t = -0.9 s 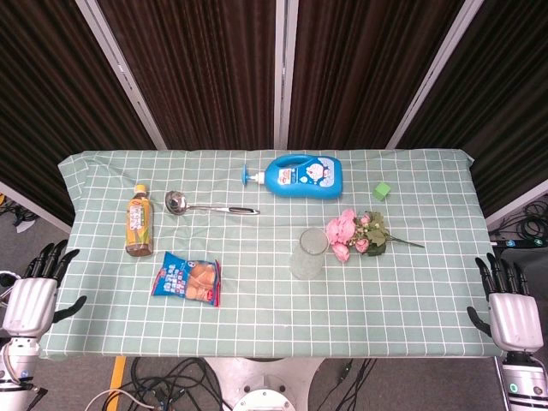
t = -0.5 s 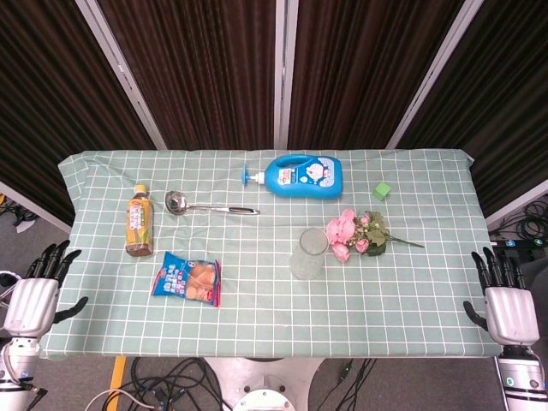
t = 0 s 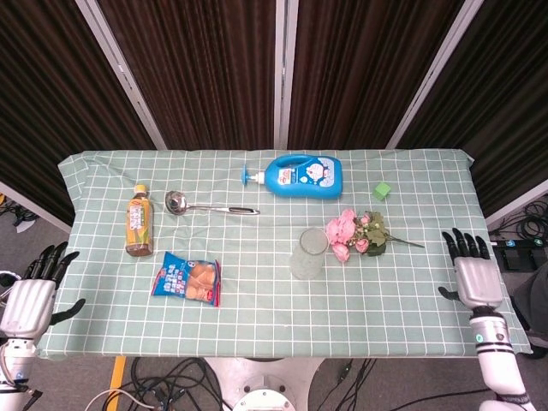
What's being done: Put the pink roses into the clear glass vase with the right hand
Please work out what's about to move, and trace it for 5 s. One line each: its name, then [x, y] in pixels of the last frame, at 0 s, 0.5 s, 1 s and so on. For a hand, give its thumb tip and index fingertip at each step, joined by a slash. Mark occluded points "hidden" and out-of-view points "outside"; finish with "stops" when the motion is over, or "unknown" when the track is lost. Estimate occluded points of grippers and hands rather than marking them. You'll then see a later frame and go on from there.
pink rose bouquet: [361, 235] [361, 235] [361, 235] [363, 235] [369, 228] [367, 206] [364, 186] [350, 202] [337, 212] [325, 222] [317, 231]
left robot hand: [84, 300]/[79, 253] [82, 302]/[80, 255] [79, 304]/[77, 257] [77, 305]/[76, 258] [79, 304]/[77, 257] [81, 304]/[81, 256] [81, 302]/[81, 255] [80, 303]/[79, 256] [77, 302]/[75, 255] [73, 302]/[72, 255] [72, 303]/[71, 256]
right robot hand: [440, 289]/[444, 233] [390, 259]/[390, 209] [362, 255]/[355, 207] [358, 248]/[352, 212] [366, 248]/[360, 209] [366, 228]/[363, 182] [377, 210]/[363, 158] [358, 227]/[342, 171] [344, 233]/[330, 184] [333, 241]/[314, 196] [326, 248]/[301, 205]

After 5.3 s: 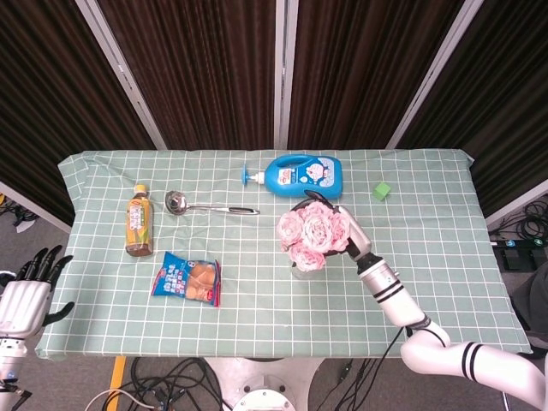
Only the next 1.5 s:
pink rose bouquet: [313, 235] [318, 243] [318, 247] [318, 247]
left robot hand: [73, 303]/[72, 256] [75, 304]/[74, 257] [79, 303]/[78, 256] [85, 303]/[84, 257]
right robot hand: [324, 253]/[293, 209] [343, 261]/[331, 192] [393, 281]/[395, 218] [467, 302]/[469, 246]

